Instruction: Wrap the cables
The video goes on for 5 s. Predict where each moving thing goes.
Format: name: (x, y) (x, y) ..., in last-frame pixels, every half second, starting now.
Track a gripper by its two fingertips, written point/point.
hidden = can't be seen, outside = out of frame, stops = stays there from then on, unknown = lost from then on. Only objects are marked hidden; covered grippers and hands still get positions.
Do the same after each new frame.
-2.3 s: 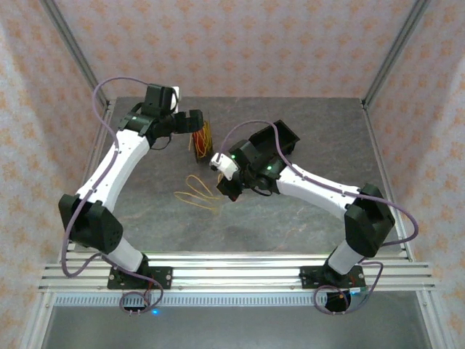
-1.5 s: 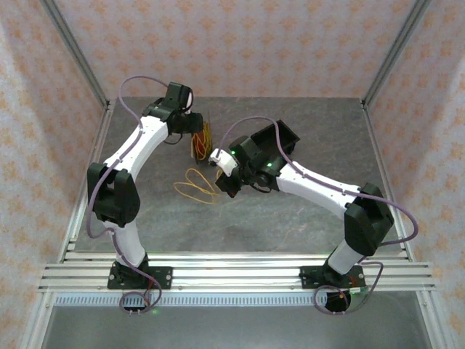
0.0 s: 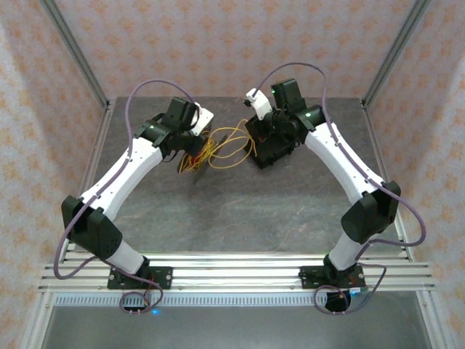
dark grey spool: (201, 153) (201, 156) (205, 146) (205, 135) (202, 124) (198, 128) (195, 122) (194, 120) (193, 118) (195, 118) (184, 99)
yellow cable: (217, 148) (220, 149) (220, 147) (215, 148) (207, 150) (199, 150) (203, 124) (202, 124) (201, 124) (202, 124) (197, 118)
robot's left gripper: (197, 139)/(197, 139) (195, 141)/(195, 141) (194, 134)/(194, 134) (182, 108)/(182, 108) (177, 103)/(178, 103) (174, 106)/(175, 106) (171, 99)/(171, 99) (170, 89)/(170, 89) (169, 92)/(169, 92) (170, 92)/(170, 92) (158, 84)/(158, 84)
robot's right gripper: (247, 126)/(247, 126) (255, 128)/(255, 128) (256, 134)/(256, 134) (240, 152)/(240, 152) (230, 150)/(230, 150) (220, 161)/(225, 158) (234, 147)/(245, 143) (246, 142)/(259, 140) (248, 125)/(261, 126) (245, 125)/(257, 127) (247, 134)/(247, 134)

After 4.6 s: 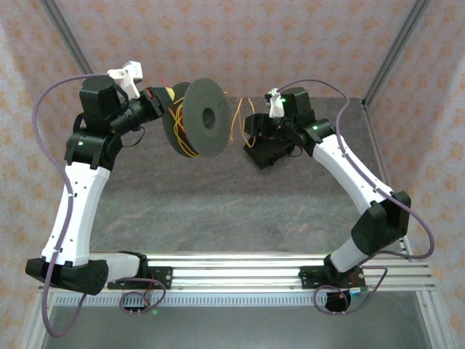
dark grey spool: (195, 118) (181, 95) (173, 90) (184, 118) (209, 161) (211, 183) (221, 189) (219, 183) (203, 175) (201, 160) (199, 138)
yellow cable: (203, 124) (196, 116) (192, 113) (204, 124) (227, 145) (232, 169) (238, 173) (233, 172) (220, 167) (218, 157) (218, 141)
robot's left gripper: (170, 92)/(170, 92) (149, 75)/(149, 75) (148, 72)/(148, 72) (171, 92)/(171, 92) (208, 136)/(208, 136) (220, 160)/(220, 160) (233, 162)/(233, 162) (226, 165)/(226, 165) (201, 150)/(201, 150) (186, 125)/(186, 125) (177, 106)/(177, 106)
robot's right gripper: (245, 126)/(255, 127) (245, 143)/(245, 143) (232, 161)/(232, 161) (273, 90)/(273, 90) (315, 46)/(316, 46) (348, 62)/(348, 62) (331, 69)/(332, 69) (355, 85)/(355, 85) (373, 106)/(373, 106) (374, 134)/(374, 134) (368, 140)/(368, 140)

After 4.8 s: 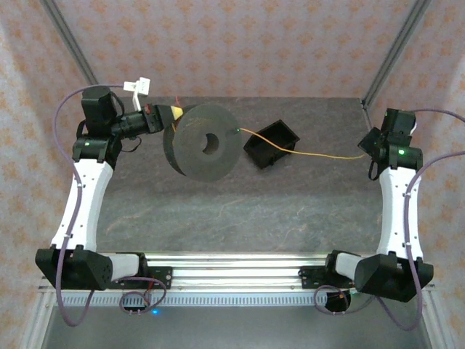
dark grey spool: (203, 142) (195, 132) (186, 121) (179, 113) (172, 110) (170, 116) (179, 126) (184, 132) (185, 135) (199, 146) (213, 158)
yellow cable: (221, 144) (214, 137) (208, 129) (199, 126) (192, 131) (189, 138) (195, 143) (199, 144) (199, 142) (211, 140) (223, 143)
robot's left gripper: (180, 111)/(180, 111) (167, 100)/(167, 100) (152, 93)/(152, 93) (148, 95)/(148, 95) (139, 94)/(139, 94) (139, 100)/(139, 100) (162, 104)/(162, 104) (166, 107)/(166, 107) (173, 110)/(173, 110) (191, 117)/(191, 117) (205, 132)/(205, 132)
robot's right gripper: (377, 144)/(377, 144) (366, 140)/(366, 140) (367, 149)/(367, 150) (359, 153)/(359, 154) (315, 163)/(315, 164) (274, 170)/(274, 170) (256, 167)/(256, 167) (254, 154)/(254, 154) (259, 137)/(259, 137) (254, 95)/(254, 95) (283, 70)/(283, 70)

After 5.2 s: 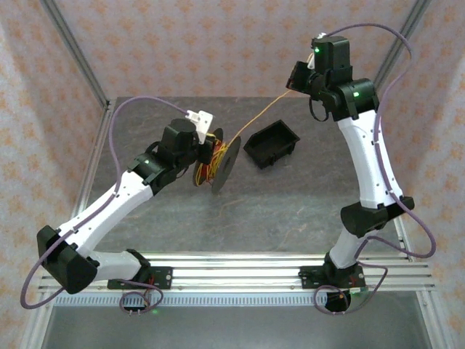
dark grey spool: (216, 161) (221, 172) (224, 172) (223, 155) (220, 139) (212, 125) (206, 126) (204, 137) (204, 140) (205, 137) (205, 136)
yellow cable: (225, 145) (227, 158) (227, 161) (226, 151) (222, 142) (216, 137) (209, 139) (204, 145) (202, 148) (203, 145) (204, 144)
robot's left gripper: (210, 136)/(210, 136) (219, 149)/(219, 150) (219, 151)/(219, 151) (211, 131)/(211, 131) (194, 109)/(194, 109) (179, 103)/(179, 103) (171, 113)/(171, 112) (178, 115)/(178, 115) (184, 116)/(184, 115) (181, 113)/(181, 113) (183, 117)/(183, 117)
robot's right gripper: (296, 74)/(296, 74) (306, 87)/(306, 87) (313, 97)/(314, 97) (311, 124)/(311, 124) (301, 128)/(301, 128) (268, 139)/(268, 139) (234, 151)/(235, 151) (208, 164)/(209, 164) (211, 161)/(212, 160) (216, 146)/(217, 146) (222, 158)/(222, 158)

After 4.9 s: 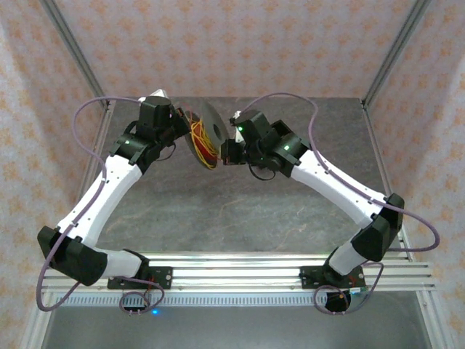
dark grey spool: (206, 135) (201, 139) (196, 144) (192, 144) (192, 141) (188, 174) (195, 176) (202, 179) (197, 183) stops
yellow cable: (204, 143) (201, 147) (198, 150) (195, 150) (194, 148) (196, 169) (201, 173) (205, 176) (205, 184) stops
robot's left gripper: (182, 117)/(182, 117) (183, 118)/(183, 118) (182, 119)/(182, 119) (179, 117)/(179, 117) (176, 112)/(176, 112) (173, 109)/(173, 109) (167, 136)/(168, 135) (167, 150)/(168, 149) (170, 153)/(171, 152) (170, 162)/(171, 160) (169, 146)/(171, 143)
robot's right gripper: (223, 152)/(223, 152) (220, 157)/(233, 156) (225, 152)/(243, 153) (239, 157)/(262, 163) (259, 166)/(274, 177) (248, 164)/(258, 177) (237, 165)/(250, 176) (213, 159)/(226, 157) (213, 175)/(213, 175) (214, 180)/(214, 180) (212, 180)/(212, 180)

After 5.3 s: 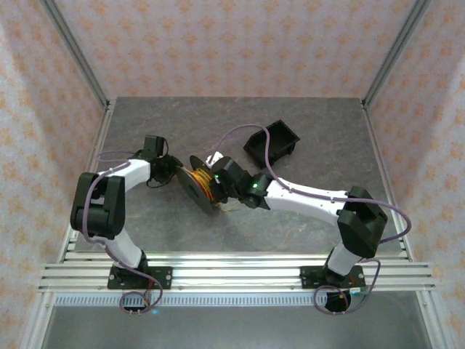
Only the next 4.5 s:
dark grey spool: (201, 184) (203, 181) (207, 176) (209, 174) (211, 173) (211, 173) (211, 173) (207, 168) (203, 163) (203, 164)
yellow cable: (203, 184) (206, 180) (208, 174) (210, 173) (211, 173) (211, 173) (211, 173) (209, 168) (206, 164) (206, 166)
robot's left gripper: (174, 174)/(180, 167) (164, 157)/(179, 138) (144, 151)/(161, 130) (162, 165)/(179, 141) (180, 166)/(196, 147) (183, 170)/(197, 154) (191, 167)/(198, 159) (188, 162)/(189, 161) (180, 153)/(181, 152) (181, 155)/(182, 154)
robot's right gripper: (215, 180)/(215, 180) (217, 178)/(217, 178) (221, 174)/(222, 174) (223, 173)/(223, 173) (222, 173)/(222, 172) (222, 173)/(223, 172) (223, 172)/(223, 172) (210, 167)/(224, 162) (256, 171)/(274, 179) (245, 165)/(257, 174)

